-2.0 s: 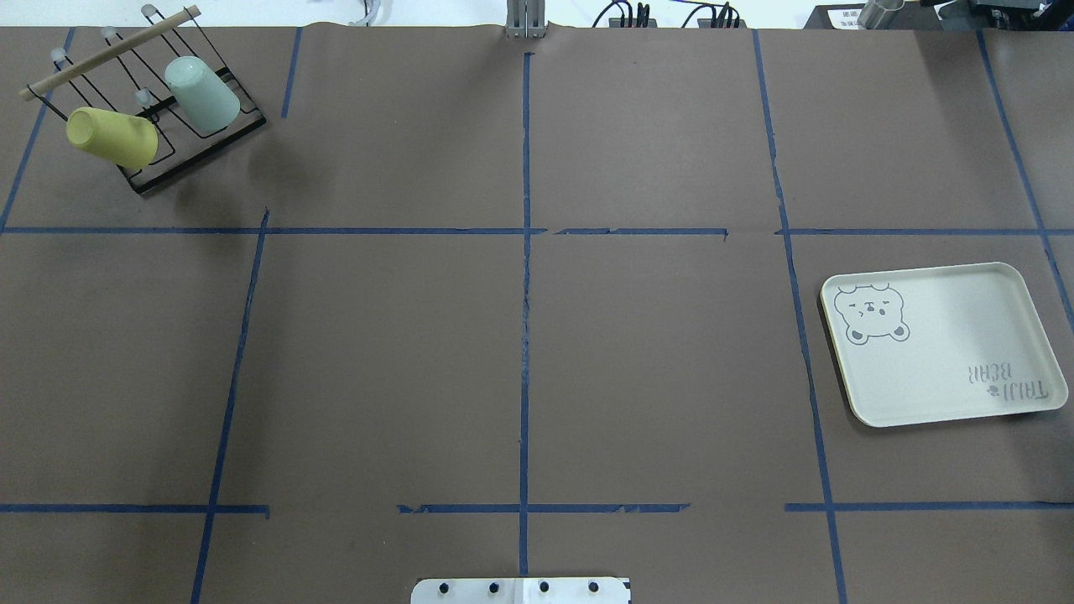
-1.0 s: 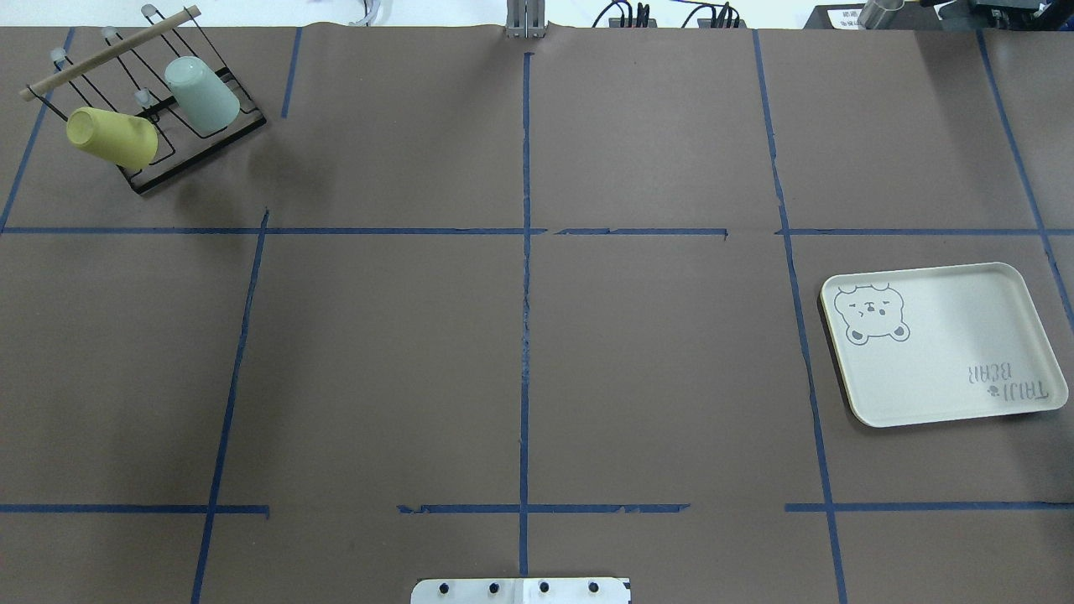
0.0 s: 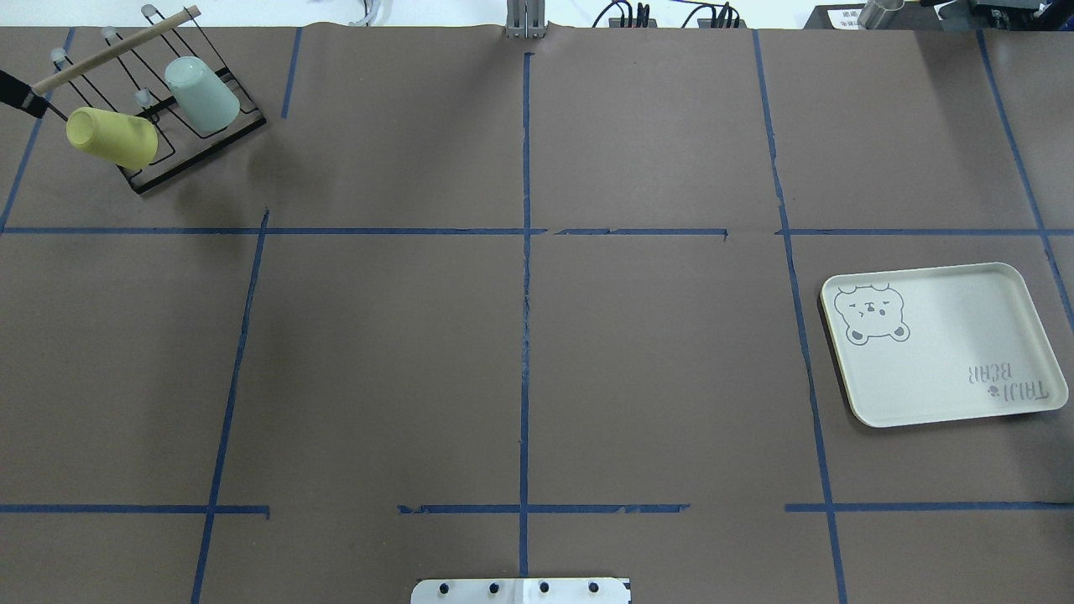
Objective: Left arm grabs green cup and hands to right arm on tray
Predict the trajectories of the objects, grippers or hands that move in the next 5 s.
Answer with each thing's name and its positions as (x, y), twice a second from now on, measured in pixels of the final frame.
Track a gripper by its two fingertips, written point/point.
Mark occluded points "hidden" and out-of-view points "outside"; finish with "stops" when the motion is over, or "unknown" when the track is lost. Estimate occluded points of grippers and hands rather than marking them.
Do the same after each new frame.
pale green cup: (201, 94) (201, 94) (201, 94) (201, 94) (201, 94) (198, 89) (180, 66) (159, 43) (190, 64) (260, 134) (311, 182)
robot's left gripper: outside/(50, 110) (112, 61)/(174, 83) (148, 58)/(207, 83) (157, 65)/(214, 89) (168, 76)/(225, 99) (177, 83)/(225, 103) (164, 67)/(204, 80) (120, 30)/(166, 42) (154, 57)/(202, 62) (230, 143)/(270, 132) (280, 198)/(308, 174)
robot's right gripper: outside outside outside outside outside outside outside outside outside (998, 199)/(1057, 195) (827, 183)/(871, 201)

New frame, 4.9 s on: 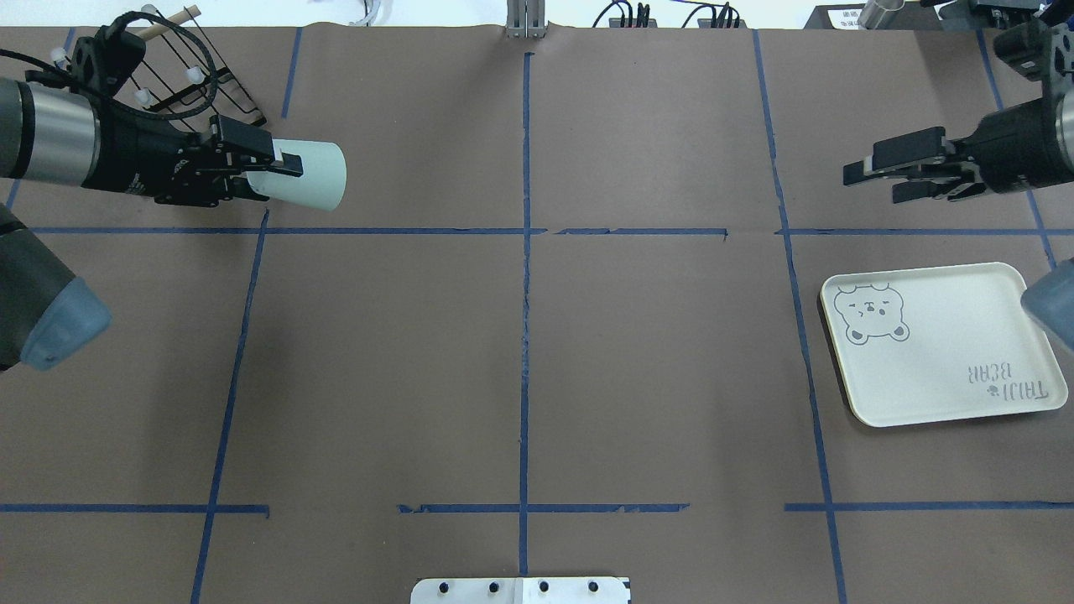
pale green cup: (299, 173) (385, 233) (469, 291) (509, 325) (531, 331) (537, 335) stops
robot's left gripper: (273, 190)/(303, 167) (353, 251)/(372, 223) (444, 314)/(461, 288) (485, 349)/(496, 326) (508, 359)/(517, 334) (510, 362)/(520, 336) (512, 365)/(522, 338) (514, 367)/(524, 338) (515, 367)/(524, 338) (515, 368)/(524, 337) (514, 370)/(524, 328)
robot's right gripper: (847, 179)/(893, 195) (741, 217)/(771, 246) (636, 269)/(653, 304) (598, 253)/(608, 301) (585, 273)/(596, 320) (573, 295)/(585, 340) (562, 293)/(572, 337) (553, 304)/(563, 343) (545, 317)/(551, 339) (546, 320)/(550, 336) (540, 328)/(540, 330)

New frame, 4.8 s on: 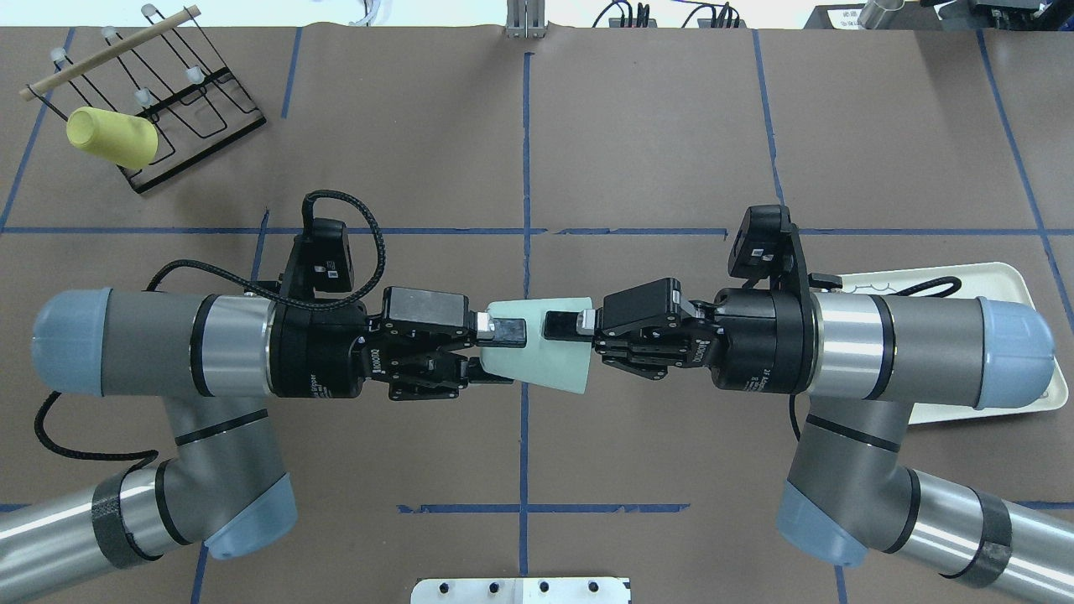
pale green cup: (539, 344) (542, 339) (545, 334) (557, 328) (611, 316) (721, 295) (851, 264) (926, 265) (988, 274) (979, 303) (960, 329)
robot's left gripper: (517, 368)/(526, 335) (504, 357)/(515, 306) (479, 285)/(492, 229) (437, 234)/(470, 186) (349, 248)/(402, 223) (232, 259)/(302, 265) (49, 242)/(125, 263) outside outside stops
robot's right gripper: (542, 327)/(543, 329) (540, 327)/(540, 329) (541, 327)/(541, 329) (546, 304)/(547, 306) (579, 297)/(582, 298) (695, 284)/(698, 284) (818, 260)/(821, 259) (940, 260)/(943, 260) (971, 275)/(974, 275) (941, 295)/(944, 295) (936, 333)/(943, 332)

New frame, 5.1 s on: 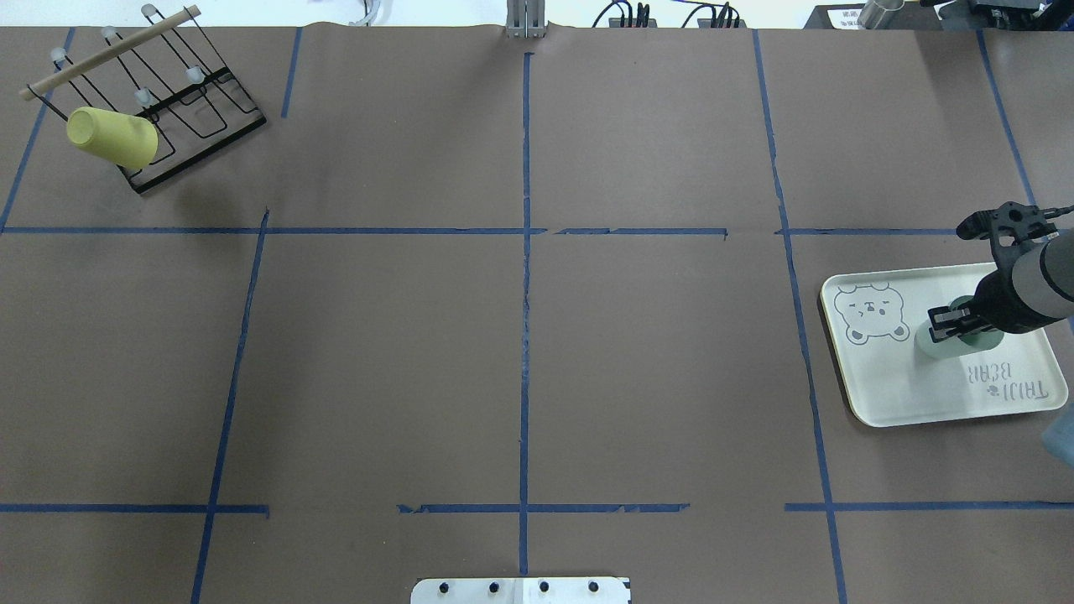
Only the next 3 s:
robot's right gripper: (933, 335)/(944, 334) (917, 328)/(967, 322) (1032, 303)/outside outside outside outside outside

